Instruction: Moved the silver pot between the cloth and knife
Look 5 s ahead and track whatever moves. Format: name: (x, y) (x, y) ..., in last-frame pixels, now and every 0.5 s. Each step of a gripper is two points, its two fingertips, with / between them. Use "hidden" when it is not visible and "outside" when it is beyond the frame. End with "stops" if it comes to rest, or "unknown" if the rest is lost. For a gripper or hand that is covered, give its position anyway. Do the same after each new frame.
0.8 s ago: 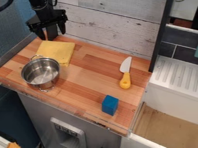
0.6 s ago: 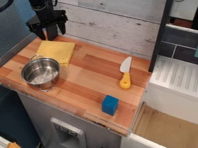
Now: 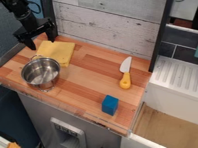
silver pot: (41, 73) (41, 73) (41, 73) (41, 73) (41, 73) (43, 71) (50, 62) (63, 46) (80, 48) (94, 53) (97, 54)
black robot gripper: (35, 49)/(53, 42) (17, 58)/(38, 52) (10, 66)/(32, 61) (13, 75)/(33, 73) (20, 79)/(29, 78) (24, 78)/(30, 78) (32, 71)/(37, 70) (46, 56)/(51, 54) (63, 57)/(68, 55) (77, 60)/(82, 58) (80, 61)/(85, 59)

